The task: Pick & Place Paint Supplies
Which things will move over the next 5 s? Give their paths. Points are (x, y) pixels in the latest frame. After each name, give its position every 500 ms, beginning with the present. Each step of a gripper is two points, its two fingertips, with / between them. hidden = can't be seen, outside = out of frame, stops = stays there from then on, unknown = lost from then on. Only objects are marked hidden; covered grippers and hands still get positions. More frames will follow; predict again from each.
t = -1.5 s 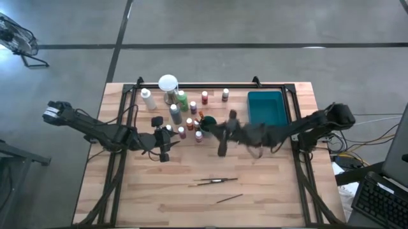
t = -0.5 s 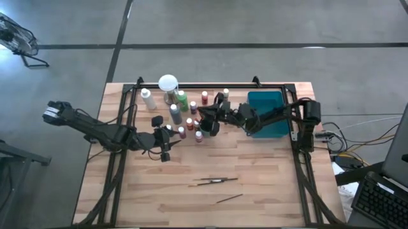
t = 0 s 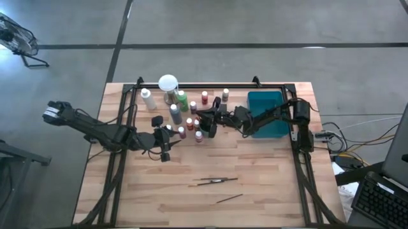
robot's left gripper: (179, 133)/(181, 140) (179, 133)/(181, 140) (179, 133)/(181, 140) (179, 133)/(181, 140) (179, 133)/(181, 140) (183, 148)/(182, 155) (188, 174)/(187, 182) (186, 182)/(185, 190) (187, 183)/(188, 191) stops
robot's right gripper: (195, 112)/(195, 112) (199, 115)/(199, 115) (199, 115)/(199, 115) (200, 115)/(201, 111) (214, 128)/(214, 124) (223, 140)/(224, 139) stops

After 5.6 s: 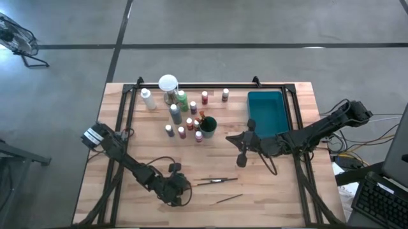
thin brown paintbrush: (207, 184) (207, 186) (202, 183) (198, 181) (195, 179) (195, 174) (196, 168) (197, 166) (197, 166) (199, 163) (205, 139)
robot's left gripper: (189, 185)/(190, 189) (189, 188)/(189, 188) (186, 186)/(186, 186) (179, 179)/(179, 179) (179, 171)/(179, 171) (180, 162)/(180, 162) (182, 159)/(182, 159) (186, 157)/(186, 157) (186, 158)/(186, 158) (188, 157)/(186, 160) (180, 150)/(179, 156)
robot's right gripper: (226, 138)/(226, 138) (226, 138)/(226, 138) (226, 138)/(226, 138) (217, 151)/(218, 149) (205, 171)/(204, 163) (197, 169)/(197, 163) (194, 169)/(193, 163) (193, 168)/(193, 163) (193, 165)/(193, 165) (195, 165)/(195, 165) (202, 137)/(202, 137)

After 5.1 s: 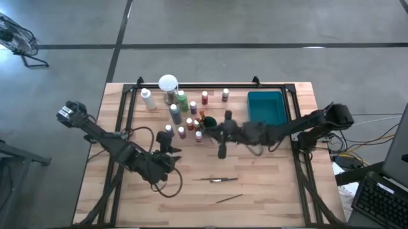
thin brown paintbrush: (207, 134) (206, 118) (205, 118) (204, 120) (204, 122) stops
robot's left gripper: (181, 149)/(180, 156) (186, 149)/(187, 156) (186, 149)/(187, 156) (186, 149)/(187, 156) (186, 148)/(187, 156) (186, 148)/(187, 156) (186, 148)/(187, 156) (186, 149)/(187, 156) (187, 158)/(187, 165) (188, 171)/(188, 177) (189, 178)/(189, 184)
robot's right gripper: (203, 129)/(203, 129) (205, 113)/(205, 113) (201, 114)/(202, 114) (201, 117)/(201, 117) (202, 120)/(202, 120) (202, 120)/(202, 120) (201, 121)/(202, 118) (203, 119)/(205, 115) (216, 134)/(217, 132) (218, 139)/(218, 139) (218, 137)/(218, 137)

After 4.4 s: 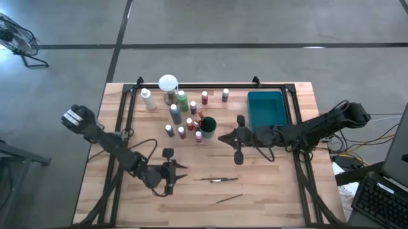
robot's left gripper: (187, 168)/(187, 175) (189, 176)/(189, 183) (192, 177)/(192, 183) (193, 177)/(193, 184) (195, 176)/(195, 182) (192, 177)/(193, 180) (193, 179)/(193, 179) (193, 176)/(193, 176) (193, 174)/(193, 174) stops
robot's right gripper: (218, 139)/(218, 138) (218, 137)/(218, 137) (218, 136)/(218, 136) (218, 136)/(218, 136) (218, 136)/(218, 136) (218, 136)/(218, 136) (218, 136)/(218, 136) (213, 158)/(213, 158) (204, 173)/(204, 168) (200, 179)/(200, 171) (199, 174)/(199, 173)

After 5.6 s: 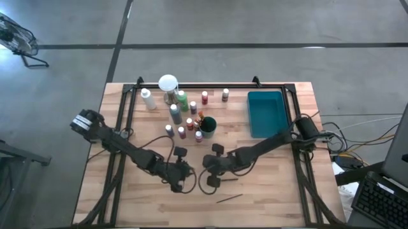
thin dark paintbrush: (212, 170) (212, 141) (203, 118) (201, 117) (200, 120) (201, 122) stops
robot's left gripper: (194, 169)/(194, 172) (189, 149)/(191, 157) (190, 144)/(192, 152) stops
robot's right gripper: (203, 166)/(203, 166) (209, 137)/(209, 137) (204, 114)/(204, 114) (197, 113)/(197, 113) (197, 116)/(197, 116) (197, 118)/(197, 118) (196, 119)/(197, 118) (197, 117)/(198, 113) (202, 114)/(204, 109) (205, 115)/(206, 113) (205, 118)/(205, 118)

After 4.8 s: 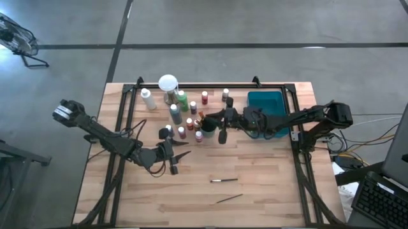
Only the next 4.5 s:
black paintbrush with silver ferrule: (224, 180) (224, 180) (224, 180) (224, 180) (224, 180) (224, 181) (215, 174) (207, 170) (203, 176) (202, 175)
robot's left gripper: (188, 143)/(191, 151) (190, 151)/(191, 159) (196, 163)/(196, 170) (207, 175)/(207, 183) (210, 178)/(210, 186) (211, 181)/(211, 182) (201, 172)/(201, 172) (193, 167)/(193, 167) stops
robot's right gripper: (205, 117)/(205, 116) (206, 125)/(206, 125) (216, 134)/(216, 134) (216, 136)/(216, 136) (217, 138)/(217, 138) (217, 138)/(217, 138) (223, 153)/(223, 153) (218, 158)/(218, 157) (214, 164)/(214, 159) (206, 171)/(205, 165)

